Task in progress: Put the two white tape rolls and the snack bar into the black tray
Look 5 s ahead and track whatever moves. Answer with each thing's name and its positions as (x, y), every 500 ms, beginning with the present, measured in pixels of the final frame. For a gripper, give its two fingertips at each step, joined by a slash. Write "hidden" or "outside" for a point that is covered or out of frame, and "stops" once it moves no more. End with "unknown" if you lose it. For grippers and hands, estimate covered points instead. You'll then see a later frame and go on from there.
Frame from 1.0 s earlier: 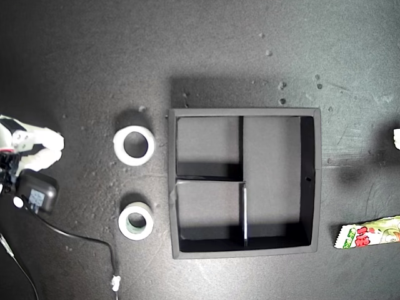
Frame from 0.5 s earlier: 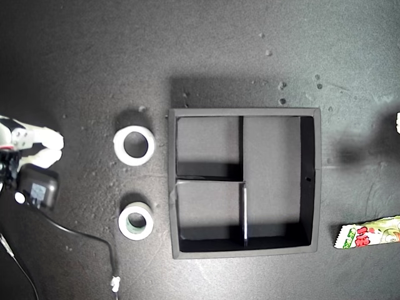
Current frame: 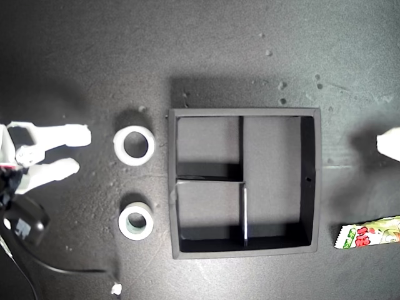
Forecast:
large white tape roll: (134, 146) (134, 146) (134, 146) (134, 146) (137, 140) (152, 133) (199, 135) (208, 141) (205, 147) stops
left gripper: (90, 135)/(79, 166) (104, 154)/(82, 176) (128, 151)/(104, 164) (141, 146)/(112, 154) (136, 141)/(118, 147) (144, 136)/(134, 140) (192, 138)/(181, 142) (206, 135)/(187, 144) (217, 122)/(183, 141) (143, 189)/(107, 210) (121, 235)/(97, 253)
right gripper: (377, 139)/(377, 148) (373, 139)/(373, 148) (375, 149)/(376, 159) (376, 153)/(377, 163) (375, 145)/(375, 156) (374, 134)/(372, 147) outside (363, 205)/(378, 232) (375, 217)/(386, 262) (378, 208)/(388, 250) (386, 224)/(391, 243)

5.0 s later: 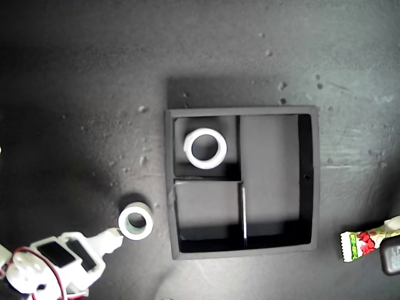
small white tape roll: (136, 221) (136, 221) (136, 221) (128, 223) (143, 224) (175, 224) (206, 224) stops
wrapped snack bar: (394, 234) (384, 231) (386, 221) (387, 190) (372, 175) (346, 171) (319, 167) (295, 152) (283, 167) (281, 171) (281, 171)
left gripper: (121, 235)/(97, 253) (134, 224)/(115, 242) (138, 221)/(121, 238) (126, 226)/(116, 237) (146, 225)/(132, 236) (187, 222)/(162, 237) (227, 219)/(193, 237) (168, 182)/(144, 193) (101, 165)/(91, 178) (80, 151)/(74, 163) (75, 145)/(71, 156)
right gripper: (386, 224)/(391, 243) (371, 221)/(367, 239) (371, 213)/(366, 231) (376, 183)/(371, 200) (360, 173)/(360, 188) (331, 176)/(339, 188) (302, 180)/(318, 187) (288, 185)/(320, 190) (317, 196)/(325, 204) (363, 156)/(363, 168) (382, 139)/(381, 150)

